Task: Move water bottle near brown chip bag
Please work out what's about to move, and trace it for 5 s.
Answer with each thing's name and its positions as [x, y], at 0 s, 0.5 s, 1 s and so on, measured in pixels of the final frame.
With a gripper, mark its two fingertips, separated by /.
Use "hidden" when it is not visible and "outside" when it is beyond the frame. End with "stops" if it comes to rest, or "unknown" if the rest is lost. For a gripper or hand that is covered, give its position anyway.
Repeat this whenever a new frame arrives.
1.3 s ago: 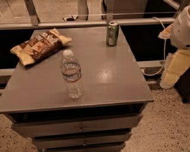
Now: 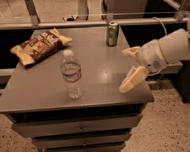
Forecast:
clear plastic water bottle: [72, 75] [72, 75] [72, 75] [72, 75] [72, 75] [72, 73] [83, 61] [94, 51] [91, 46] [83, 36] [75, 32]
robot gripper with yellow fingers: [121, 90]/[123, 52] [104, 88]/[106, 49] [87, 88]/[90, 48] [76, 90]/[80, 52] [66, 88]/[71, 58] [66, 82]/[69, 62] [77, 70]/[81, 53] [88, 60]/[92, 42] [84, 54]/[89, 38] [77, 44]/[82, 30] [68, 38]/[73, 26]

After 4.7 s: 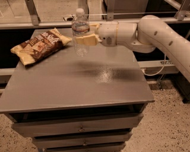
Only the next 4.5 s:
clear plastic water bottle: [81, 33] [72, 31] [64, 32] [63, 35] stops
robot gripper with yellow fingers: [74, 40]/[79, 27] [65, 37]/[70, 26] [59, 38]/[64, 27] [56, 39]/[61, 29] [55, 39]/[60, 30] [55, 40]/[61, 29] [55, 40]/[61, 28] [57, 44]/[69, 27] [60, 47]/[77, 26] [67, 48]/[83, 25]

